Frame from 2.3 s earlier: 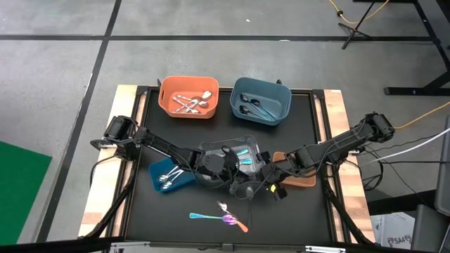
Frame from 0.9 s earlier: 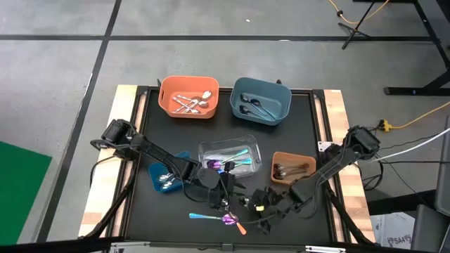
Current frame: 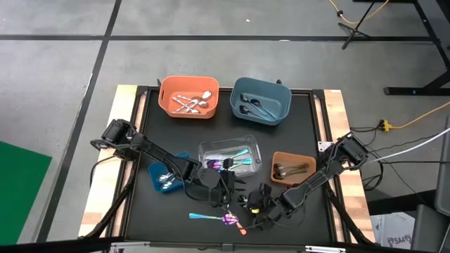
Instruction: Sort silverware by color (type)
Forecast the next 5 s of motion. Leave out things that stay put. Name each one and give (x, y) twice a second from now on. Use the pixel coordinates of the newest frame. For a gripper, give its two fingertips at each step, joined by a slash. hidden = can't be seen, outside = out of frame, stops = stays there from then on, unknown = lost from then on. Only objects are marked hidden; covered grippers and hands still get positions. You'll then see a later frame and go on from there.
dark metal spoon: (250, 209) (250, 209) (250, 208) (250, 208) (250, 208) (250, 209) (250, 209) (250, 209) (250, 209) (246, 212) (240, 212)
left gripper: (246, 183)/(245, 190) (246, 182)/(245, 189) (247, 181)/(245, 188) (247, 181)/(245, 188) (247, 181)/(245, 188) (247, 181)/(245, 188) (247, 181)/(245, 188) (247, 182)/(245, 189) (239, 181)/(238, 188) (231, 187)/(229, 195) (228, 192)/(226, 199)
right gripper: (240, 201)/(245, 210) (242, 200)/(246, 210) (243, 199)/(247, 209) (243, 201)/(247, 210) (243, 202)/(246, 211) (243, 202)/(246, 211) (243, 202)/(247, 211) (243, 203)/(247, 212) (242, 204)/(245, 214) (240, 208)/(241, 217) (236, 209)/(236, 217)

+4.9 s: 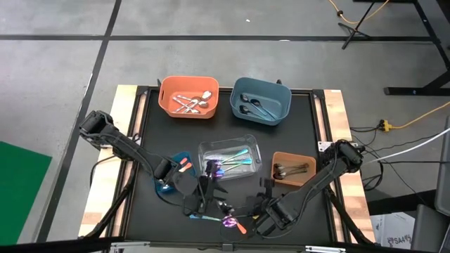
dark metal spoon: (240, 212) (239, 212) (239, 212) (238, 212) (238, 212) (238, 212) (238, 212) (238, 212) (245, 208) (263, 193) (279, 180)
right gripper: (237, 209)/(237, 217) (234, 209)/(234, 217) (234, 209)/(234, 216) (234, 209)/(234, 215) (234, 210)/(234, 214) (234, 210)/(234, 213) (234, 210)/(234, 213) (234, 210)/(234, 213) (239, 206)/(240, 209) (257, 192)/(257, 195) (273, 179)/(273, 182)

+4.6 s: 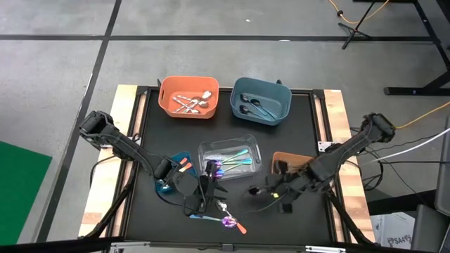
dark metal spoon: (267, 189) (283, 178) (292, 171) stops
left gripper: (228, 192)/(226, 199) (228, 191)/(226, 198) (228, 190)/(227, 197) (229, 188)/(227, 195) (229, 188)/(227, 195) (229, 188)/(227, 195) (223, 199)/(221, 207) (218, 210)/(214, 219) (216, 212)/(213, 220) (214, 214)/(212, 221) (214, 216)/(213, 220)
right gripper: (261, 188)/(262, 191) (276, 176)/(276, 179) (284, 170)/(284, 173) (283, 171)/(283, 174) (283, 171)/(283, 174) (283, 171)/(283, 174) (283, 170)/(283, 175) stops

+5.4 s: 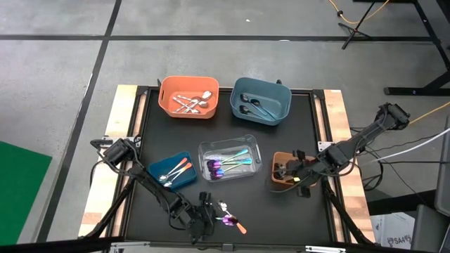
iridescent purple spoon: (215, 219) (219, 219) (222, 219) (228, 217) (235, 215) (240, 207) (239, 185) (239, 163) (240, 156) stops
left gripper: (214, 216)/(213, 219) (218, 217)/(217, 220) (222, 218)/(221, 221) (228, 216)/(227, 219) (234, 213)/(234, 216) (240, 205)/(239, 208) (246, 183)/(245, 186) (251, 159)/(251, 162) (252, 151)/(253, 154) stops
right gripper: (277, 169)/(278, 177) (276, 169)/(278, 177) (274, 169)/(277, 177) (274, 169)/(277, 177) (274, 169)/(277, 177) (274, 167)/(276, 176) (272, 165)/(273, 174) (267, 161)/(266, 169) (261, 156)/(258, 164) (256, 153)/(252, 162) (252, 151)/(247, 159)

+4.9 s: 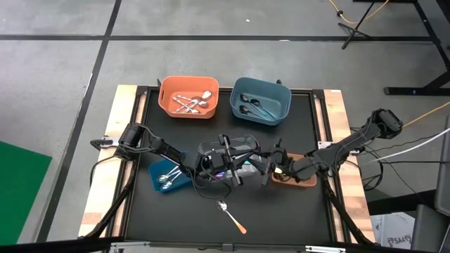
iridescent purple spoon: (240, 155) (240, 155) (240, 153) (240, 151) (240, 151) (240, 152) (240, 154) (239, 155) (234, 158) (230, 160) (229, 161)
left gripper: (252, 150)/(253, 153) (252, 150)/(253, 153) (252, 148)/(253, 151) (252, 146)/(253, 149) (252, 145)/(254, 150) (246, 147)/(250, 152) (240, 149)/(245, 155) (222, 161)/(228, 169) (206, 179)/(211, 187) (200, 187)/(205, 194) (199, 189)/(203, 196)
right gripper: (252, 151)/(247, 160) (252, 148)/(247, 157) (251, 148)/(247, 156) (250, 150)/(248, 153) (250, 150)/(248, 153) (249, 149)/(248, 152) (248, 149)/(247, 152) (248, 150)/(248, 153) (244, 151)/(245, 154) (238, 154)/(240, 157) (233, 157)/(235, 160)

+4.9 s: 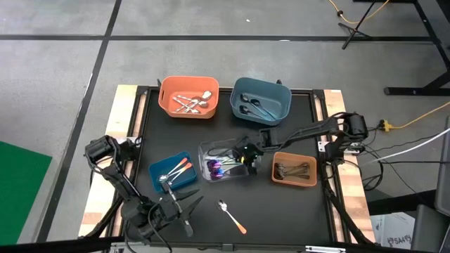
left gripper: (199, 189)/(203, 196) (199, 189)/(203, 196) (199, 189)/(203, 196) (199, 189)/(203, 196) (199, 189)/(204, 196) (199, 190)/(204, 196) (200, 187)/(205, 194) (201, 183)/(206, 190) (202, 179)/(208, 186) (198, 162)/(206, 167) (194, 141)/(202, 144)
right gripper: (234, 157)/(236, 160) (232, 159)/(233, 162) (230, 158)/(233, 163) (229, 156)/(232, 163) (227, 154)/(230, 162) (225, 152)/(229, 161) (225, 161)/(229, 170) (227, 177)/(230, 186) (228, 194)/(231, 203) (226, 200)/(229, 209) (223, 204)/(225, 213)

